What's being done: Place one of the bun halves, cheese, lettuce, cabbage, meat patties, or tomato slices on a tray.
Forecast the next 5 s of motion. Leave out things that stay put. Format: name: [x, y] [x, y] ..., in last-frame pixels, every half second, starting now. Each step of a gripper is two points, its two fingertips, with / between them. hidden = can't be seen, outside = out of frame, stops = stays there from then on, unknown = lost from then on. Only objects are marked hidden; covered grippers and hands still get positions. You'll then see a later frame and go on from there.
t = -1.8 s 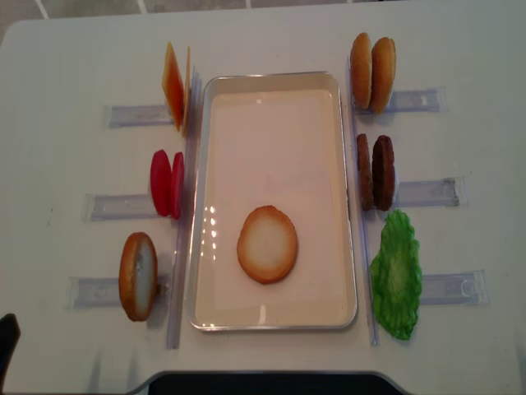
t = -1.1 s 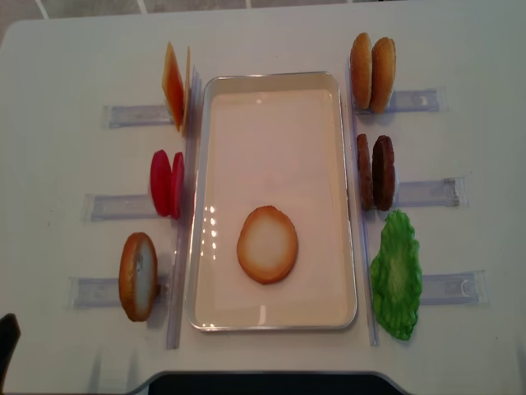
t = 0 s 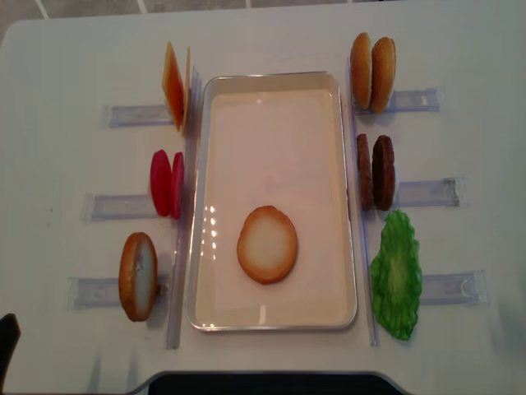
green lettuce leaf: [399, 268] [399, 268] [399, 268] [399, 268] [399, 268] [399, 268] [399, 268] [400, 268] [400, 268] [400, 264] [391, 248]
right gripper: outside outside outside [431, 242]/[486, 244] [402, 240]/[454, 242] [398, 247]/[449, 251] [395, 254]/[446, 258] [402, 257]/[437, 260] [408, 259]/[424, 261] [410, 254]/[420, 256] [405, 236]/[415, 238]

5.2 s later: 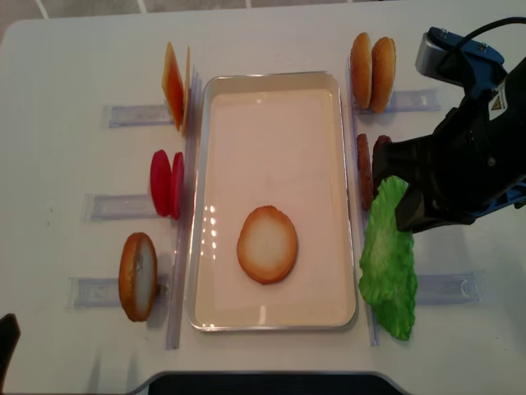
green lettuce leaf: [386, 241] [335, 220] [284, 198] [250, 217] [247, 219] [247, 223] [248, 229] [255, 237] [258, 231] [261, 236] [268, 240]
right gripper: [402, 229]/[413, 230] [349, 211]/[360, 213] [297, 193]/[307, 195] [257, 208]/[266, 211] [255, 211]/[264, 213] [255, 214]/[264, 216] [258, 218]/[267, 220] [271, 225]/[279, 226] [275, 219]/[283, 220] [277, 223]/[289, 224] [278, 223]/[308, 225]

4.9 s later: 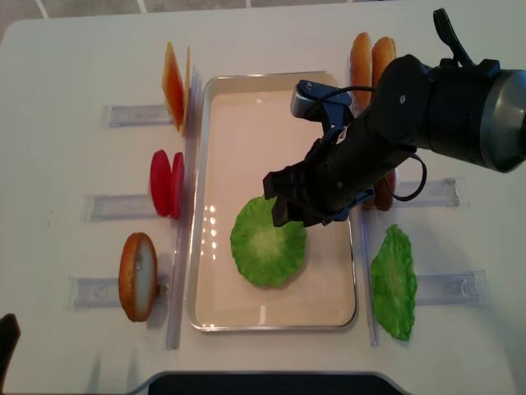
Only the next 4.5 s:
right gripper: [278, 224]/[306, 225] [282, 220]/[319, 224] [297, 187]/[336, 190] [348, 146]/[391, 144] [405, 105]/[450, 99] [499, 73]/[518, 69] [524, 146]/[524, 148] outside outside outside

